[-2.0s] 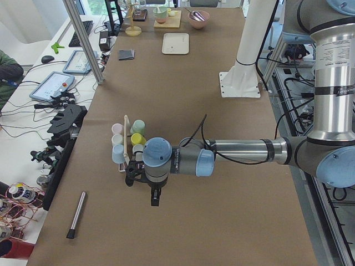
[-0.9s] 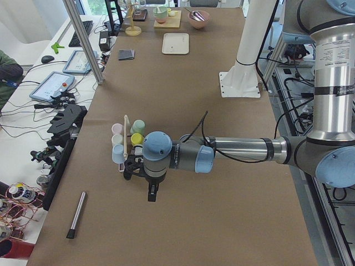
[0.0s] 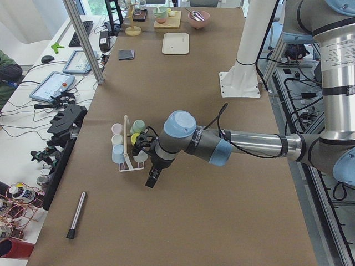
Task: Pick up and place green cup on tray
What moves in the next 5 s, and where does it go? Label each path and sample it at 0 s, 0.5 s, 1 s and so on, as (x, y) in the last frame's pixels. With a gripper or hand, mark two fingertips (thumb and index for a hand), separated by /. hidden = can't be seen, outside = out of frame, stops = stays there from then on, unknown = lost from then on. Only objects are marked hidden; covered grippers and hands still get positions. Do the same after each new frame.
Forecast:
cream tray: (175, 44) (175, 44) (175, 44) (175, 44) (175, 44) (175, 44) (175, 43) (174, 44) (174, 44) (173, 44) (165, 50)
robot's left gripper: (148, 184)/(156, 165) (142, 175)/(153, 159) (134, 164)/(147, 153) (130, 154)/(143, 146) (122, 143)/(137, 141) (118, 133)/(134, 133) (122, 120)/(137, 126) (125, 110)/(139, 121) (129, 103)/(141, 116) (134, 109)/(144, 122) (140, 115)/(148, 127)
robot's right gripper: (175, 7)/(176, 3) (175, 12)/(176, 8) (174, 23)/(176, 19) (174, 29)/(176, 24) (174, 32)/(176, 28) (174, 35)/(175, 31) (174, 36)/(175, 34) (174, 35)/(175, 34) (174, 34)/(174, 33) (171, 32)/(172, 32) (163, 34)/(164, 34)

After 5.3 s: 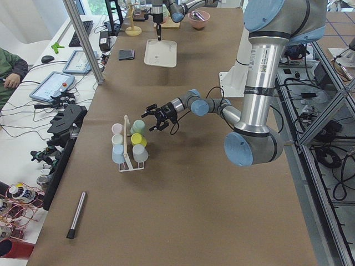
cream tray: (160, 53) (166, 62) (171, 71) (176, 79) (181, 84) (178, 83) stops
human hand: (4, 85)/(8, 88) (8, 85)/(11, 87) (12, 84)/(14, 86) (16, 83)/(17, 86) (16, 83)/(17, 86) (16, 83)/(17, 86) (16, 83)/(17, 86) (16, 83)/(17, 86) (13, 83)/(15, 86) (9, 82)/(12, 87) (7, 82)/(10, 88)
robot's left gripper: (141, 118)/(148, 130) (141, 118)/(147, 130) (140, 118)/(145, 130) (139, 121)/(144, 134) (138, 122)/(143, 134) (136, 122)/(141, 135) (135, 124)/(140, 136) (134, 125)/(139, 137) (134, 125)/(139, 137) (133, 125)/(137, 134) (132, 122)/(135, 131)
robot's right gripper: (160, 40)/(160, 40) (158, 49)/(158, 49) (164, 58)/(164, 57) (172, 66)/(172, 66) (176, 70)/(176, 70) (175, 69)/(175, 69) (174, 68)/(174, 68) (174, 68)/(174, 68) (174, 68)/(174, 67) (170, 62)/(171, 60) (162, 46)/(164, 43)

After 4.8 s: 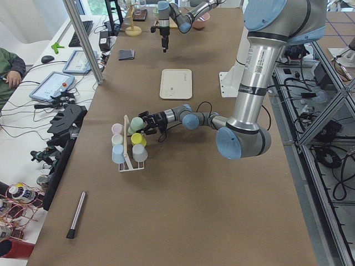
green cup: (136, 125) (136, 123) (136, 120) (135, 117) (137, 109) (138, 101) (142, 97) (146, 93) (153, 84) (162, 74) (167, 72)
robot's left gripper: (132, 123)/(136, 132) (132, 120)/(135, 129) (132, 118)/(135, 127) (133, 114)/(135, 123) (134, 107)/(136, 116) (136, 97)/(137, 108) (139, 95)/(140, 106) (142, 89)/(145, 99) (150, 82)/(156, 88) (156, 68)/(164, 70) (165, 76)/(173, 74)
robot's right gripper: (164, 52)/(166, 49) (161, 33)/(162, 28) (170, 13)/(171, 7) (177, 3)/outside outside stops

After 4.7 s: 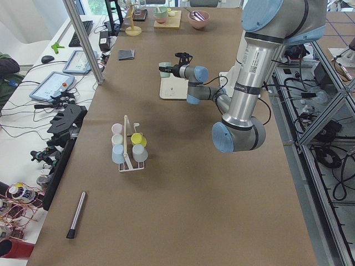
green cup: (165, 70) (168, 73) (171, 76) (172, 78) (173, 80) (173, 82) (173, 83) (173, 83) (173, 83) (173, 83) hidden
robot's left gripper: (160, 69)/(167, 69) (166, 78)/(174, 76) (167, 78)/(174, 75) (170, 76)/(178, 73) (170, 76)/(178, 74) (169, 78)/(176, 75) (167, 82)/(177, 79) (168, 85)/(179, 82) (168, 84)/(179, 81) (170, 77)/(181, 74) (161, 75)/(173, 72)

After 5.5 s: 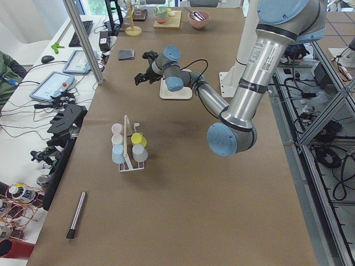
robot's left gripper: (137, 84)/(150, 83) (112, 103)/(128, 101) (112, 151)/(124, 136) (139, 190)/(145, 170) (148, 198)/(152, 178) (150, 199)/(154, 178) (153, 201)/(157, 181) stops

